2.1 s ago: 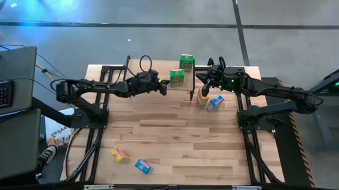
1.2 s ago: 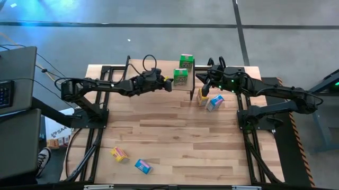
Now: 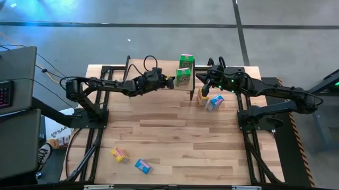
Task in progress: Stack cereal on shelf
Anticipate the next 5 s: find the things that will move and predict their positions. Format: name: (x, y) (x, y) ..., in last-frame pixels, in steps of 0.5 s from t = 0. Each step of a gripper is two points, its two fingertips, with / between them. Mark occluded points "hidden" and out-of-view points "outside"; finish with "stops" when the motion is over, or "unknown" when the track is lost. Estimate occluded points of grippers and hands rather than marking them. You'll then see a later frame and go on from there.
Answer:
robot's left gripper: (175, 78)/(175, 78) (174, 76)/(174, 76) (170, 76)/(170, 76) (176, 85)/(176, 85) (175, 78)/(175, 78) (174, 79)/(174, 79) (174, 79)/(174, 79) (176, 78)/(176, 78) (179, 72)/(179, 72) (168, 67)/(168, 67) (153, 93)/(153, 93)

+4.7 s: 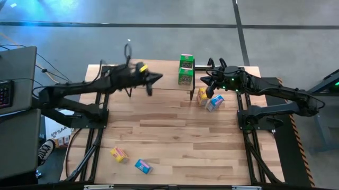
blue cereal box: (215, 103) (215, 103) (215, 103) (215, 103) (215, 103) (215, 103) (215, 103) (215, 103) (214, 103) (210, 103) (205, 105)
robot's left gripper: (162, 75)/(162, 75) (151, 95)/(151, 95) (150, 91)/(151, 94) (150, 90)/(151, 93) (150, 89)/(150, 89) (150, 91)/(150, 91) (149, 88)/(149, 88) (148, 84)/(148, 84) (145, 74)/(145, 74) (143, 76)/(143, 76) (146, 83)/(146, 84)
robot's right gripper: (200, 79)/(200, 79) (201, 79)/(201, 79) (214, 90)/(219, 85) (223, 99)/(232, 99) (217, 97)/(225, 102) (213, 96)/(221, 104) (213, 97)/(220, 105) (215, 96)/(222, 104) (215, 99)/(219, 104) (215, 103)/(218, 104) (206, 99)/(208, 98)

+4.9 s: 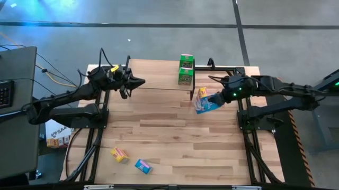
blue cereal box: (207, 103) (197, 110) (188, 117) (184, 118) (179, 116) (169, 104) (161, 74) (165, 63) (166, 65) (165, 67) (163, 68)
robot's left gripper: (145, 81)/(145, 82) (159, 93)/(157, 99) (179, 110)/(178, 118) (181, 117)/(180, 124) (180, 117)/(179, 121) (167, 106)/(166, 110) (160, 70)/(162, 74) (164, 62)/(167, 65) (166, 66)/(168, 68) stops
robot's right gripper: (209, 100)/(211, 99) (198, 105)/(199, 102) (189, 116)/(189, 113) (184, 116)/(184, 113) (182, 116)/(183, 112) (201, 113)/(203, 105) (196, 112)/(199, 106) (195, 98)/(199, 94) stops

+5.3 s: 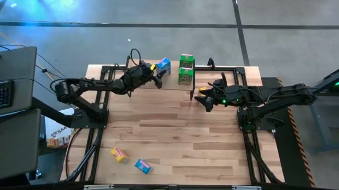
yellow cereal box: (202, 97) (202, 97) (202, 97) (202, 97) (202, 97) (202, 97) (202, 97) (202, 97) (203, 98) (203, 100) (200, 110)
robot's left gripper: (161, 65)/(166, 71) (153, 71)/(158, 76) (162, 78)/(162, 78) (164, 73)/(164, 73) (163, 73)/(163, 73) (161, 94)/(161, 94) (151, 98)/(151, 98) stops
robot's right gripper: (195, 97)/(199, 92) (195, 97)/(199, 92) (195, 96)/(200, 91) (195, 96)/(200, 91) (195, 97)/(200, 91) (199, 100)/(204, 94) (205, 90)/(214, 88) (209, 87)/(209, 87) (203, 86)/(203, 86) (203, 92)/(203, 92) (206, 106)/(206, 106)

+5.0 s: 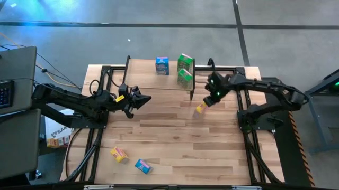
yellow cereal box: (200, 110) (200, 113) (190, 113) (185, 112) (181, 111) stops
robot's right gripper: (206, 106)/(206, 106) (207, 112)/(207, 112) (198, 115)/(198, 115) (185, 112)/(185, 112) (181, 87)/(181, 87) (182, 86)/(182, 86) (184, 84)/(184, 84) (192, 85)/(192, 85) (192, 78)/(192, 78) (194, 72)/(194, 72) (203, 111)/(203, 111)

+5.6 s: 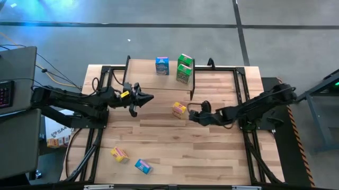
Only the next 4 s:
yellow cereal box: (179, 110) (169, 109) (163, 108) (160, 108) (159, 108) (159, 108) (155, 104) (144, 79) (137, 63)
robot's left gripper: (154, 97)/(154, 97) (151, 97)/(151, 97) (150, 99)/(150, 99) (156, 99)/(155, 106) (164, 100)/(162, 110) (161, 103)/(159, 113) (160, 105)/(159, 109) (142, 77)/(142, 82) (139, 60)/(139, 65)
robot's right gripper: (189, 116)/(189, 116) (180, 110)/(180, 110) (166, 109)/(166, 109) (183, 111)/(183, 111) (188, 109)/(188, 109) stops

